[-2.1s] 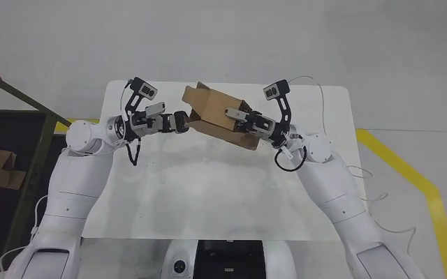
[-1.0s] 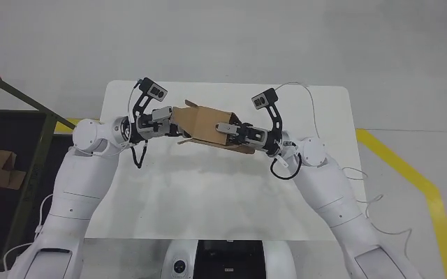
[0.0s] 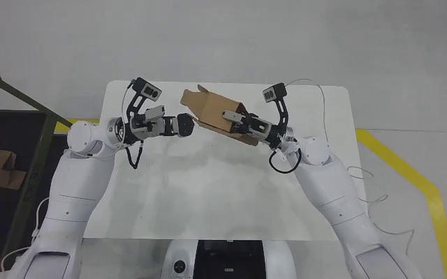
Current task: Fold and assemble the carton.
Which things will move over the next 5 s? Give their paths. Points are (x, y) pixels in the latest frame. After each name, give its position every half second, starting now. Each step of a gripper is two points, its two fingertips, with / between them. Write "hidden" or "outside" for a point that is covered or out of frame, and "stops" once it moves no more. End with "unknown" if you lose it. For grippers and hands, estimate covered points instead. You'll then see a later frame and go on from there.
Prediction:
brown cardboard carton: (220, 114) (218, 120) (217, 126) (215, 132) (209, 139) (210, 135) (213, 130) (217, 124) (217, 122) (214, 122) (210, 126)
robot's left gripper: (194, 125)/(162, 110) (197, 125)/(168, 109) (191, 119)/(159, 103) (182, 107)/(146, 91) (189, 108)/(153, 93) (193, 116)/(158, 101) (191, 112)/(161, 99) (184, 112)/(176, 114) (181, 112)/(183, 111) (175, 101)/(167, 97) (185, 97)/(158, 87)
robot's right gripper: (223, 113)/(223, 113) (217, 122)/(216, 123) (221, 118)/(221, 118) (222, 129)/(221, 129) (214, 137)/(214, 137) (216, 131)/(215, 131) (220, 126)/(219, 126) (220, 121)/(220, 121) (222, 119)/(221, 120) (221, 119)/(221, 119) (216, 124)/(216, 125)

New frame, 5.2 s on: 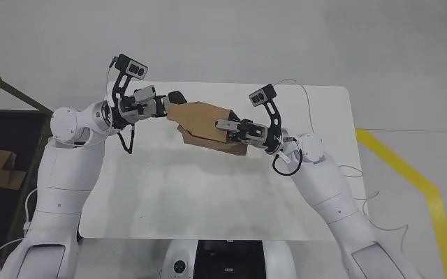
brown cardboard carton: (209, 127) (210, 127) (211, 126) (211, 123) (211, 121) (211, 123) (213, 126) (215, 129) (217, 133) (217, 135) (216, 137)
robot's left gripper: (187, 103)/(153, 90) (192, 112)/(160, 102) (198, 115)/(172, 107) (188, 108)/(158, 96) (183, 112)/(147, 100) (192, 119)/(162, 105) (193, 122)/(162, 107) (186, 120)/(152, 105) (188, 129)/(160, 109) (195, 138)/(171, 118) (200, 143)/(175, 121)
robot's right gripper: (216, 123)/(216, 123) (215, 124)/(215, 124) (214, 123)/(213, 123) (220, 115)/(220, 116) (219, 115)/(219, 115) (216, 121)/(216, 121) (220, 120)/(220, 121) (222, 123)/(222, 123) (222, 130)/(221, 130) (221, 133)/(221, 133) (220, 135)/(220, 135)

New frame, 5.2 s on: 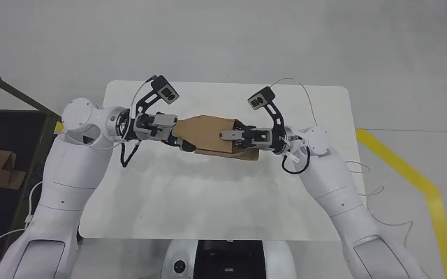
brown cardboard carton: (216, 137) (219, 136) (222, 134) (223, 133) (220, 133) (223, 132) (219, 132) (216, 130) stops
robot's left gripper: (200, 142)/(175, 120) (192, 131)/(183, 120) (191, 130)/(191, 120) (195, 134)/(194, 123) (195, 133)/(193, 123) (195, 139)/(196, 133) (197, 139)/(197, 130) (198, 137)/(197, 129) (200, 137)/(198, 128) (201, 136)/(199, 127) (193, 131)/(191, 121)
robot's right gripper: (220, 135)/(220, 135) (222, 132)/(222, 132) (226, 129)/(226, 129) (222, 132)/(221, 132) (222, 130)/(222, 130) (222, 128)/(222, 129) (220, 129)/(219, 129) (218, 127)/(218, 127) stops

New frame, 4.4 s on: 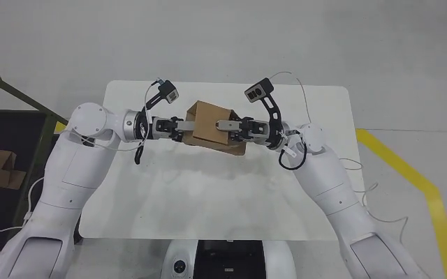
brown cardboard carton: (214, 128) (216, 128) (222, 126) (224, 123) (226, 121) (224, 129) (223, 136) (224, 137) (222, 137) stops
robot's left gripper: (201, 136)/(199, 127) (196, 133)/(194, 123) (184, 120)/(178, 115) (180, 106)/(182, 139) (182, 106)/(188, 147) (193, 109)/(200, 155) (202, 112)/(209, 160) (204, 117)/(207, 168) (203, 120)/(205, 171) (201, 121)/(203, 162) (204, 125)/(205, 155)
robot's right gripper: (216, 125)/(216, 125) (216, 125)/(216, 125) (221, 122)/(221, 122) (224, 119)/(223, 120) (222, 115)/(222, 116) (217, 128)/(216, 128) (219, 132)/(218, 132) (220, 131)/(220, 132) (218, 133)/(218, 133) (216, 132)/(216, 132) (215, 130)/(215, 130)

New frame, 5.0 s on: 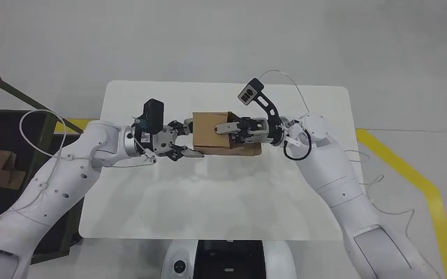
brown cardboard carton: (221, 134) (222, 135) (223, 137) (224, 138) (225, 138) (224, 139) (223, 138) (223, 137) (215, 130) (202, 119) (199, 115)
robot's left gripper: (204, 125)/(205, 155) (204, 127)/(204, 155) (205, 128)/(206, 157) (206, 128)/(206, 156) (207, 128)/(208, 156) (208, 129)/(209, 157) (207, 128)/(208, 156) (206, 128)/(207, 156) (204, 127)/(205, 155) (187, 115)/(191, 140) (184, 111)/(189, 135)
robot's right gripper: (215, 130)/(215, 130) (229, 117)/(211, 135) (219, 122)/(203, 141) (234, 116)/(212, 138) (224, 119)/(204, 141) (218, 123)/(199, 144) (220, 122)/(200, 144) (219, 120)/(199, 143) (220, 117)/(200, 140) (240, 105)/(221, 121) (243, 114)/(222, 126)

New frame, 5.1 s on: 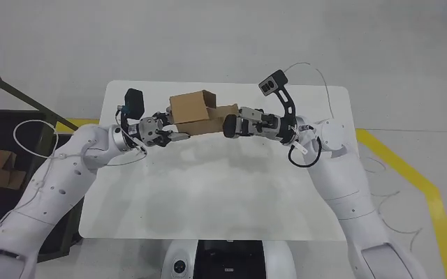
brown cardboard carton: (200, 114) (204, 121) (206, 125) (207, 129) (207, 126) (206, 124) (206, 125) (205, 125) stops
robot's left gripper: (185, 111)/(190, 135) (192, 116)/(196, 141) (190, 118)/(194, 143) (192, 124)/(195, 149) (194, 123)/(198, 149) (191, 118)/(195, 143) (193, 121)/(197, 147) (190, 119)/(194, 145) (190, 118)/(194, 145) (192, 122)/(196, 148) (194, 123)/(197, 149)
robot's right gripper: (243, 112)/(221, 124) (236, 111)/(215, 123) (248, 99)/(225, 110) (241, 111)/(224, 113) (243, 109)/(224, 111) (246, 120)/(227, 126) (232, 122)/(212, 128) (267, 98)/(244, 110) (260, 106)/(237, 127) (260, 103)/(227, 129) (253, 104)/(227, 127)

